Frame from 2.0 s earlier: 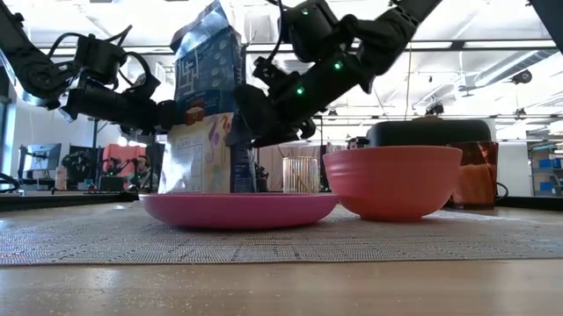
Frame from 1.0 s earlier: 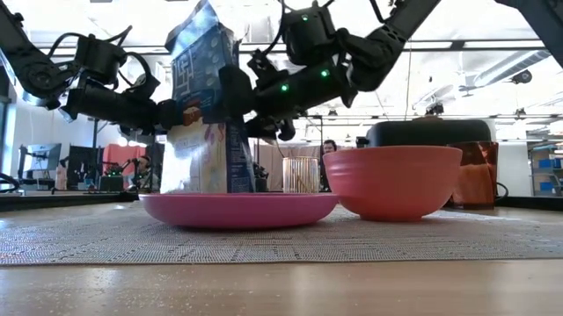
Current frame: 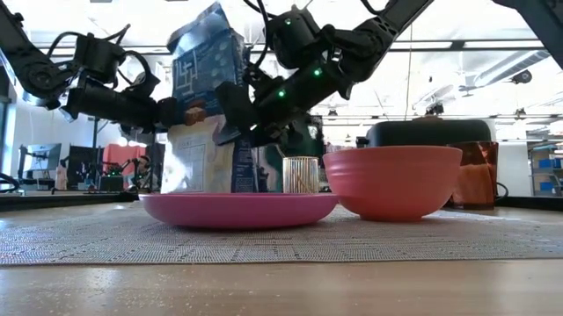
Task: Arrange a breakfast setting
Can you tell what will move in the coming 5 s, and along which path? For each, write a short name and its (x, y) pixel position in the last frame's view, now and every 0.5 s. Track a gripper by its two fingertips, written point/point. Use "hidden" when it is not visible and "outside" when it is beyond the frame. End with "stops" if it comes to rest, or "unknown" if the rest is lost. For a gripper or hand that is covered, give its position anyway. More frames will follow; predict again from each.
blue and cream cereal box: (208, 113) (208, 111) (214, 98) (237, 75) (265, 57) (308, 41) (334, 11) (394, 0) (426, 0) (444, 0) (427, 0)
robot's left gripper: (186, 129)/(186, 129) (186, 127)/(186, 127) (184, 125)/(184, 125) (191, 101)/(191, 101) (190, 97)/(190, 97) (190, 108)/(190, 108) (190, 99)/(190, 99) (190, 98)/(190, 98) (191, 112)/(191, 112) (192, 108)/(192, 108) (201, 94)/(201, 94)
robot's right gripper: (219, 143)/(236, 147) (220, 138)/(231, 141) (222, 118)/(230, 119) (260, 88)/(266, 86) (284, 49)/(290, 53) (321, 2)/(331, 12) outside outside outside outside outside

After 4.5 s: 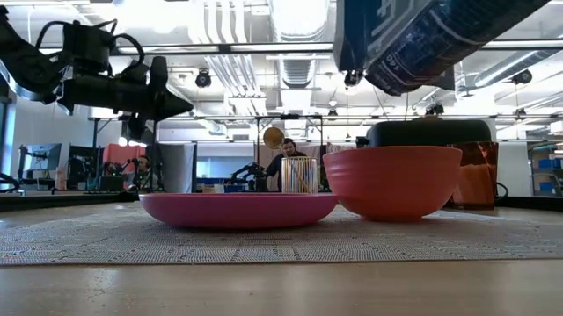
blue and cream cereal box: (444, 0) (427, 0) (423, 0) (419, 0) (409, 0) (422, 0) (400, 4) (395, 4) (398, 3) (392, 0) (384, 3)
robot's left gripper: (192, 108)/(192, 108) (201, 94)/(201, 94) stops

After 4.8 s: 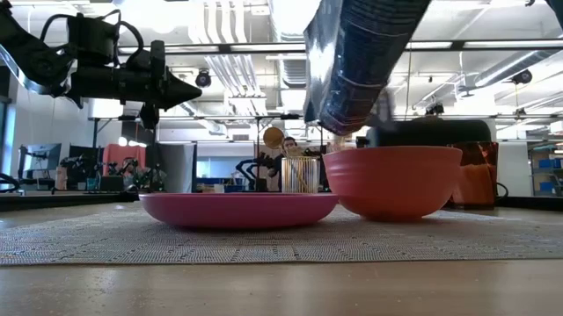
blue and cream cereal box: (376, 4) (396, 1) (411, 0) (417, 0) (423, 0) (428, 0) (434, 0) (432, 4) (428, 9) (413, 11) (429, 6)

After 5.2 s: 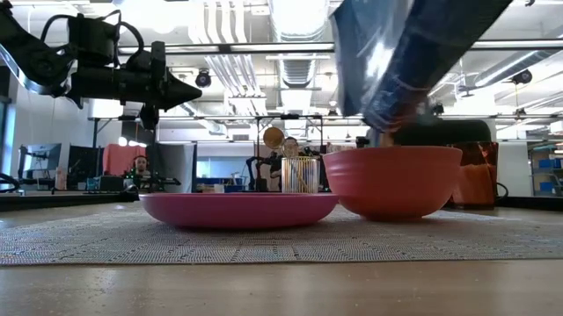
blue and cream cereal box: (435, 4) (438, 9) (440, 13) (399, 17) (359, 20) (319, 34) (274, 58) (263, 70) (254, 79) (233, 79) (214, 96)
robot's left gripper: (201, 94)/(201, 94) (201, 94)/(201, 94) (201, 94)/(201, 94) (202, 91)/(202, 91) (199, 120)/(199, 120) (199, 119)/(199, 119) (196, 57)/(196, 57) (158, 20)/(158, 20) (179, 51)/(179, 51) (179, 33)/(179, 33) (176, 18)/(176, 18)
robot's right gripper: outside outside outside outside outside (341, 40)/(351, 39) (288, 64)/(297, 64) (275, 81)/(284, 81) (271, 85)/(279, 85) (257, 92)/(264, 94) (222, 121)/(228, 123)

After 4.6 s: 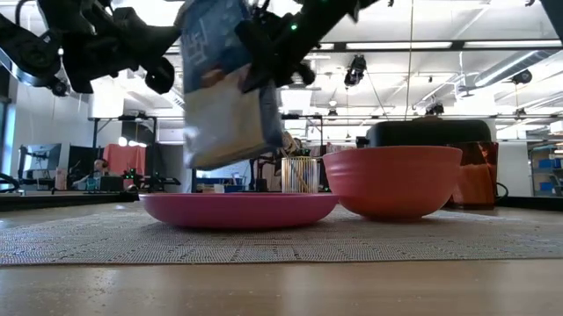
blue and cream cereal box: (229, 79) (210, 100) (192, 121) (193, 122) (203, 126) stops
robot's left gripper: (180, 32)/(180, 32) (171, 9)/(171, 9) outside outside outside outside outside (183, 41)/(171, 25) (195, 26)/(186, 7) (189, 88)/(191, 81) (191, 113)/(195, 108)
robot's right gripper: (244, 91)/(251, 93) (217, 123)/(224, 125) (207, 140)/(214, 140) (207, 141)/(216, 141) (216, 146)/(226, 146) (216, 148)/(229, 149) (213, 139)/(231, 141) (230, 124)/(246, 130) (251, 121)/(264, 125) (298, 100)/(300, 106) (339, 66)/(338, 75)

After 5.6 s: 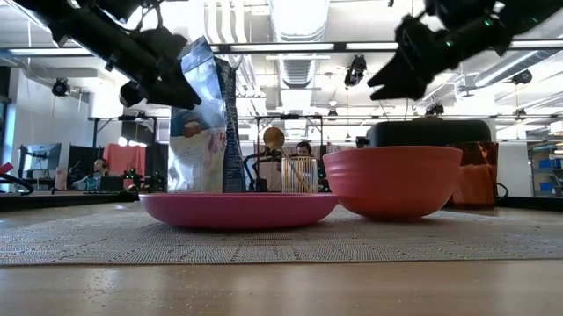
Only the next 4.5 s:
robot's left gripper: (194, 107)/(199, 103) (204, 127)/(210, 125) (218, 126)/(223, 125) (227, 111)/(232, 109) (228, 110)/(232, 109) (226, 107)/(231, 106) (226, 107)/(231, 106) (225, 117)/(230, 115) (223, 122)/(248, 114) (229, 102)/(266, 107)
robot's right gripper: (366, 82)/(368, 95) (381, 101)/(384, 115) (378, 106)/(386, 119) (390, 128)/(411, 131) (390, 128)/(410, 130) (380, 127)/(390, 133) (379, 120)/(384, 132) stops

